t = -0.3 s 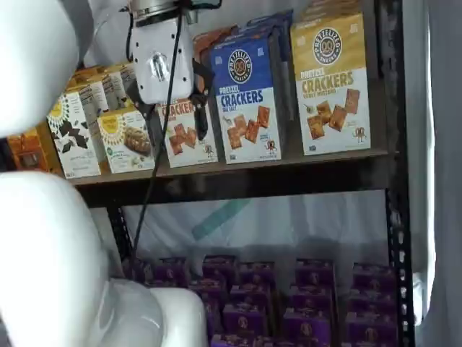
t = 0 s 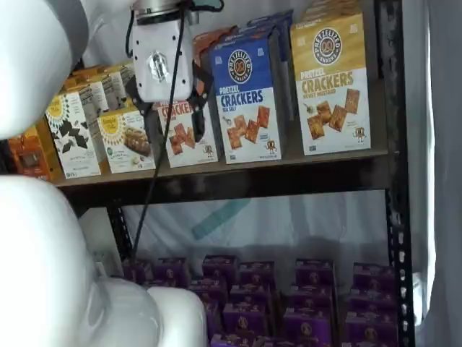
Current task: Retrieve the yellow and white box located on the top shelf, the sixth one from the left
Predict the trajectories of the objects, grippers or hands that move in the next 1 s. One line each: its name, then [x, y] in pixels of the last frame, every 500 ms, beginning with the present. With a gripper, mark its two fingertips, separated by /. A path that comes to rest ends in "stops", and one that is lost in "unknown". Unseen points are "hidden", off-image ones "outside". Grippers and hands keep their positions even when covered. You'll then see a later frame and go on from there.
gripper: [156, 138]/[197, 138] [164, 138]/[205, 134] [194, 137]/[233, 126]

